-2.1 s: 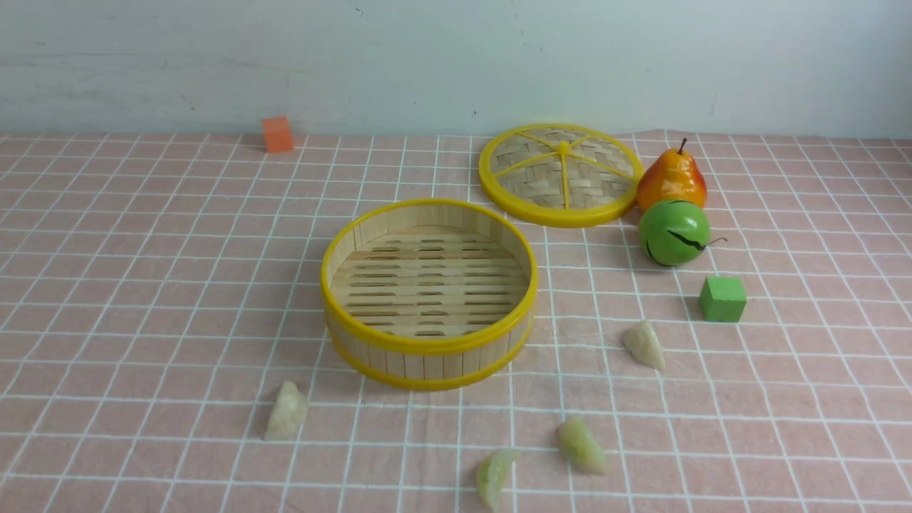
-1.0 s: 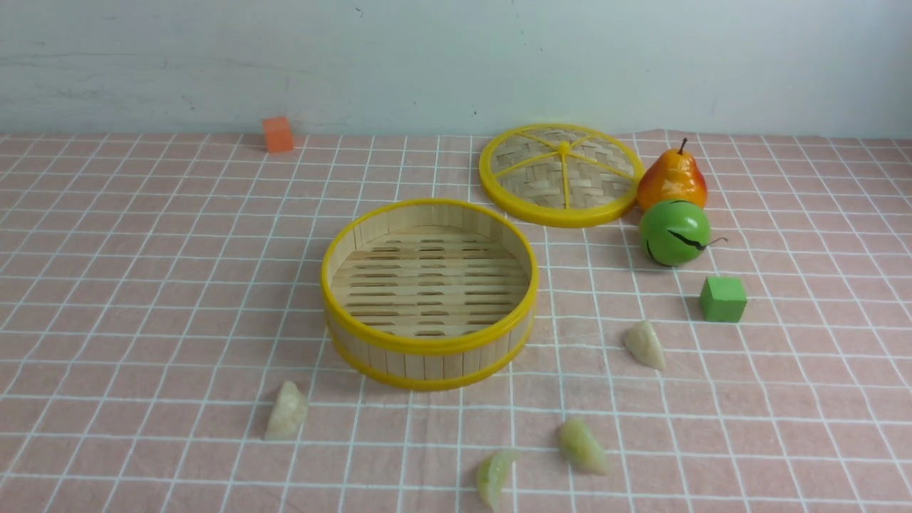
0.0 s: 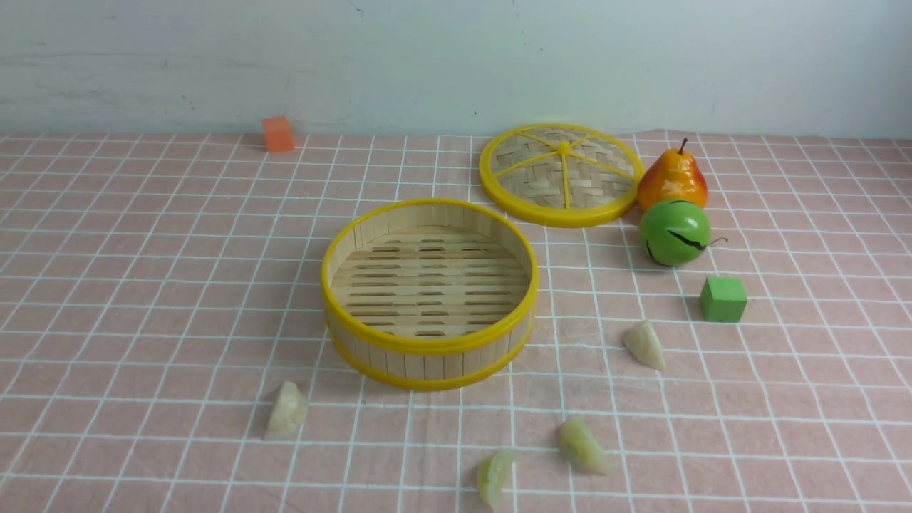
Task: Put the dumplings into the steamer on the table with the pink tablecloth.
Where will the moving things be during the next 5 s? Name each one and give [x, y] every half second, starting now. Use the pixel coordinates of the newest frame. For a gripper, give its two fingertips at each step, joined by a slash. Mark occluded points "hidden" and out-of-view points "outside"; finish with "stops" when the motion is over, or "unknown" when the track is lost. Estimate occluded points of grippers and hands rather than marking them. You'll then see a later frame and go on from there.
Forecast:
white dumpling: [286, 412] [286, 412] [286, 412] [286, 412] [289, 402] [298, 371] [306, 341] [428, 261] [454, 279] stops
robot's left gripper: outside outside [76, 509]/[79, 493] [52, 505]/[52, 505] [206, 397]/[243, 401] [254, 394]/[306, 403] [281, 380]/[307, 385] [454, 235]/[479, 239] [448, 277]/[482, 282] [376, 86]/[424, 96] [355, 178]/[355, 178]
robot's right gripper: outside outside outside [888, 419]/[888, 419] outside outside [728, 511]/[730, 509] outside outside [718, 503]/[719, 501] [751, 438]/[753, 436]

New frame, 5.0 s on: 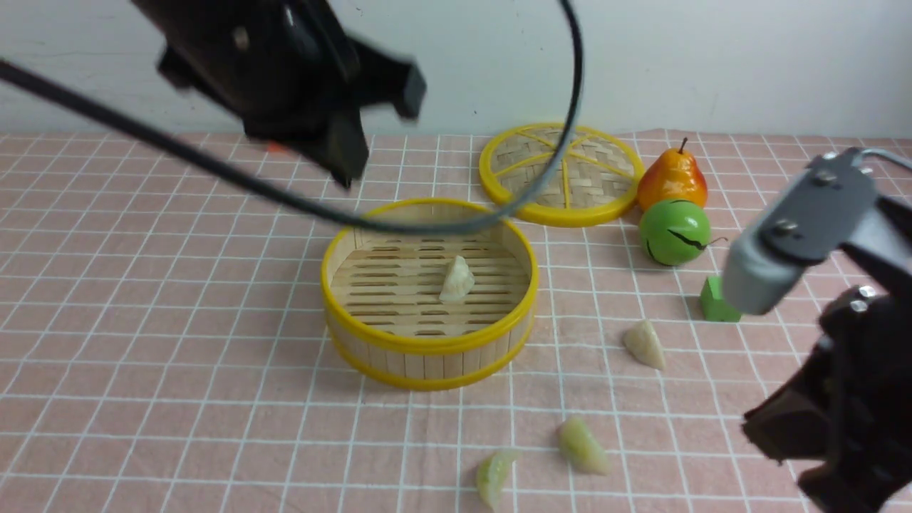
pale green dumpling: [493, 477] [493, 477] [493, 477] [446, 392] [400, 307] [376, 266] [384, 279] stops
robot's left gripper: [355, 178]/[355, 178] [465, 420]/[465, 420] [474, 457]/[536, 479] [477, 448]/[500, 459] [365, 207]/[388, 211] [374, 261]/[396, 266] [343, 218]/[387, 226] [279, 85]/[282, 85] [143, 222]/[143, 222] outside outside
robot's right gripper: [751, 438]/[753, 436] [856, 403]/[860, 400] [871, 456]/[875, 451] [865, 434]/[870, 428] [825, 422]/[832, 416] [737, 459]/[745, 452] [652, 442]/[688, 410] [562, 444]/[603, 412] [564, 442]/[586, 425] [438, 277]/[461, 263] [403, 332]/[426, 317]

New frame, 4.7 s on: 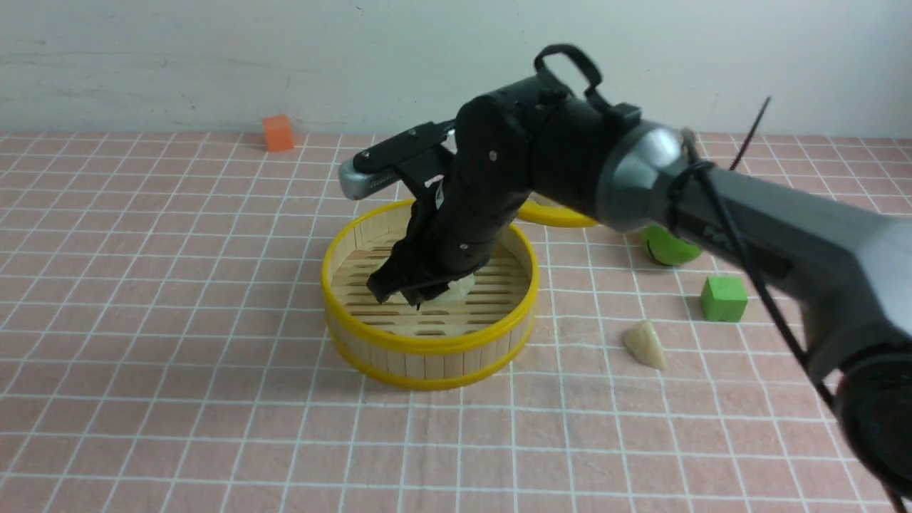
white dumpling: [644, 345] [644, 345] [644, 345] [644, 345] hidden [631, 325] hidden hidden [465, 306] stops
robot's right gripper: [408, 293]/[431, 279] [402, 335]/[439, 310] [509, 245]/[562, 201] [650, 317]/[707, 298] [617, 366]/[660, 352] [617, 331]/[638, 324] [471, 275]/[491, 263] [458, 320]/[476, 307] [456, 255]/[506, 225] [569, 200]/[575, 195] [739, 211]/[739, 211]

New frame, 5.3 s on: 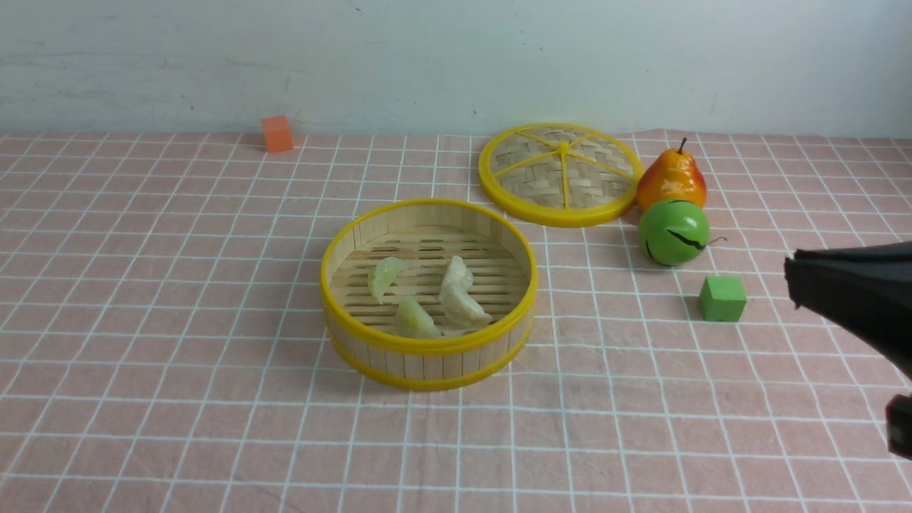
robot's left gripper: outside outside outside outside outside outside outside outside outside outside [22, 474]/[22, 474]
robot's right gripper: [787, 276]/[788, 275] [797, 279]/[799, 276] [802, 336]/[806, 331] [803, 346]/[809, 340] [802, 348]/[810, 339] [801, 349]/[811, 338] [899, 384]/[899, 384] outside outside stops

